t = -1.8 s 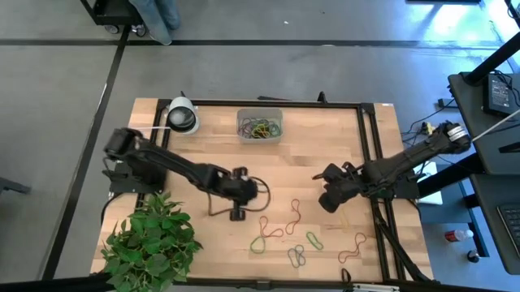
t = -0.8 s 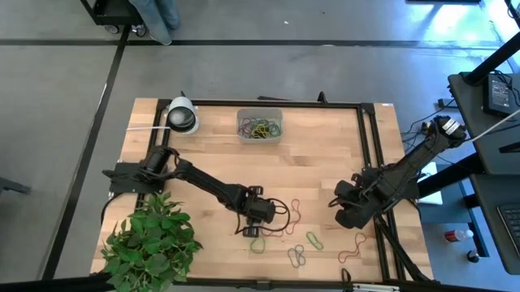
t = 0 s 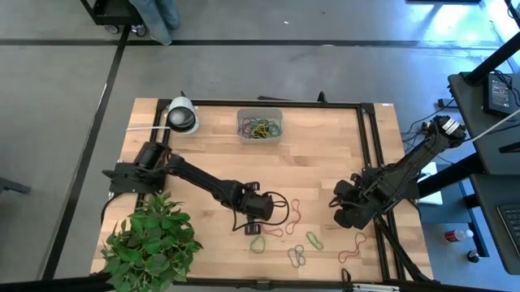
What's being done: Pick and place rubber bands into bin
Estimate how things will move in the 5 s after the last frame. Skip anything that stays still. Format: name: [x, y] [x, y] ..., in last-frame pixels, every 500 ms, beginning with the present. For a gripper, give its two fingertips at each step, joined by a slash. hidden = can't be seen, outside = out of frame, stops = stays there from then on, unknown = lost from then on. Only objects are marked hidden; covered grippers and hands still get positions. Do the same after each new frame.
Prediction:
red rubber band: [269, 228] [270, 205] [268, 172] [260, 127] [260, 128] [260, 129] [260, 129] [260, 129] [260, 129] [260, 129] hidden
robot's left gripper: [262, 212]/[262, 212] [267, 195]/[267, 196] [274, 157]/[274, 157] [264, 110]/[264, 110] [264, 111]/[264, 111] [263, 121]/[264, 123] [259, 118]/[262, 124] [259, 123]/[262, 128] [260, 124]/[263, 130] [264, 123]/[264, 123] [266, 130]/[266, 130]
robot's right gripper: [334, 200]/[335, 200] [334, 200]/[334, 199] [330, 191]/[330, 191] [325, 177]/[325, 177] [321, 168]/[321, 168] [320, 165]/[320, 165] [320, 165]/[320, 165] [320, 166]/[321, 165] [320, 173]/[320, 173] [322, 180]/[323, 180] [323, 186]/[324, 186]

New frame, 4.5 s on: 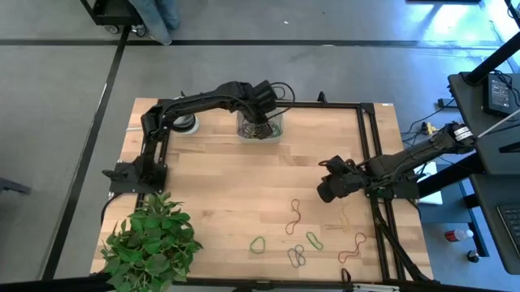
yellow rubber band: [342, 215] [342, 215] [342, 215] [342, 215] [342, 215] [342, 215] [329, 198] [317, 182] [304, 165] hidden [266, 130]
robot's left gripper: [264, 123]/[264, 123] [266, 130]/[266, 130] [267, 136]/[267, 136] [257, 160]/[257, 160] [240, 165]/[240, 165] [227, 167]/[227, 167] [213, 169]/[213, 169] [205, 170]/[205, 170] [204, 167]/[204, 167] [205, 162]/[205, 163] [204, 160]/[204, 160]
robot's right gripper: [322, 180]/[323, 180] [323, 186]/[324, 186] [324, 187]/[324, 187] [327, 197]/[327, 197] [345, 206]/[345, 206] [342, 207]/[347, 206] [341, 209]/[342, 209] [331, 200]/[331, 200] [296, 147]/[296, 147] [269, 124]/[269, 124] [271, 121]/[272, 121]

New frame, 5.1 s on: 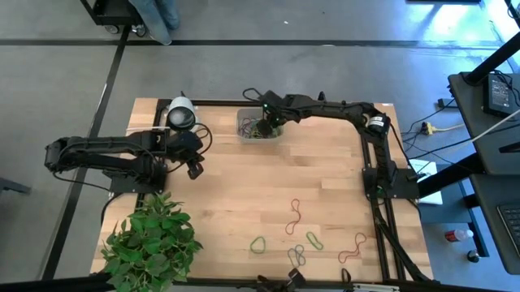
robot's left gripper: [204, 160]/[204, 160] [204, 159]/[204, 159] [204, 161]/[204, 161] [205, 167]/[205, 168] [217, 182]/[217, 182] [243, 202]/[243, 202] [261, 218]/[261, 218] [264, 225]/[264, 227] [264, 223]/[264, 232] [262, 234]/[260, 242] [261, 237]/[261, 237]
robot's right gripper: [271, 121]/[272, 120] [269, 123]/[274, 119] [282, 131]/[285, 129] [301, 171]/[302, 171] [312, 197]/[312, 196] [322, 207]/[322, 207] [329, 213]/[329, 213] [334, 218]/[334, 218] [333, 218]/[333, 218] stops

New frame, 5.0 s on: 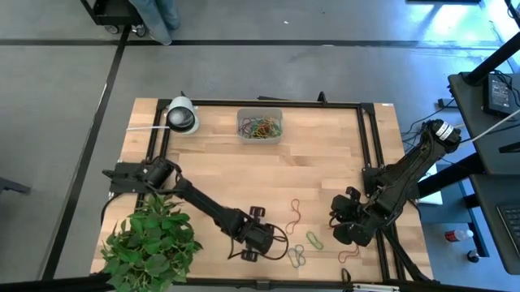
robot's left gripper: [261, 237]/[261, 237] [258, 202]/[258, 202] [260, 150]/[260, 150] [259, 125]/[259, 125] [255, 124]/[255, 124] [253, 116]/[255, 122] [250, 124]/[253, 129] [261, 156]/[261, 156] [250, 168]/[250, 169] [231, 182]/[231, 182] [219, 183]/[219, 183]
robot's right gripper: [331, 215]/[331, 215] [328, 213]/[329, 213] [323, 205]/[323, 205] [319, 193]/[319, 193] [316, 187]/[316, 187] [315, 185]/[316, 185] [317, 184]/[317, 184] [320, 183]/[320, 183] [314, 185]/[314, 185] [308, 187]/[308, 187] [299, 204]/[299, 204]

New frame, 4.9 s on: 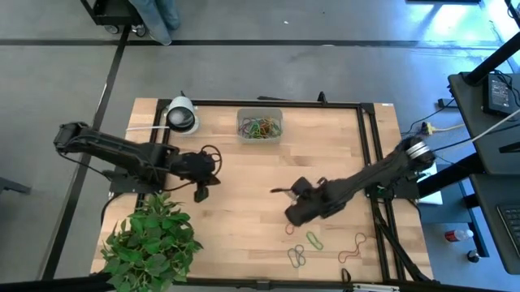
red rubber band: [294, 217] hidden hidden hidden [293, 209] [293, 209] [293, 209] [293, 209] [293, 209] [293, 209] [290, 191]
robot's left gripper: [220, 183]/[220, 183] [215, 188]/[215, 188] [212, 193]/[212, 193] [211, 193]/[211, 193] [215, 180]/[215, 180] [216, 169]/[216, 169] stops
robot's right gripper: [301, 200]/[301, 200] [300, 214]/[304, 213] [296, 218]/[302, 216] [302, 214]/[303, 214] [293, 182]/[293, 182] [277, 132]/[277, 132] [279, 148]/[279, 148] [288, 182]/[288, 182] [300, 203]/[303, 202] [301, 207]/[305, 205] [289, 188]/[289, 188]

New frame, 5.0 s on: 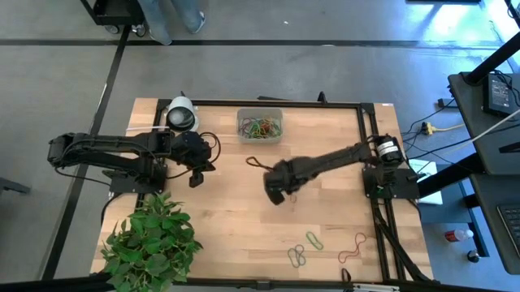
red rubber band: [290, 191] hidden [262, 127] stops
robot's right gripper: [289, 188]/[289, 188] [272, 129]/[272, 129] [264, 117]/[265, 117] [265, 126]/[269, 122] [267, 127]/[273, 121] [280, 139]/[284, 136] [292, 168]/[295, 166] [294, 179]/[298, 177] [292, 183]/[296, 180] [298, 200]/[302, 198] [309, 230]/[313, 228]

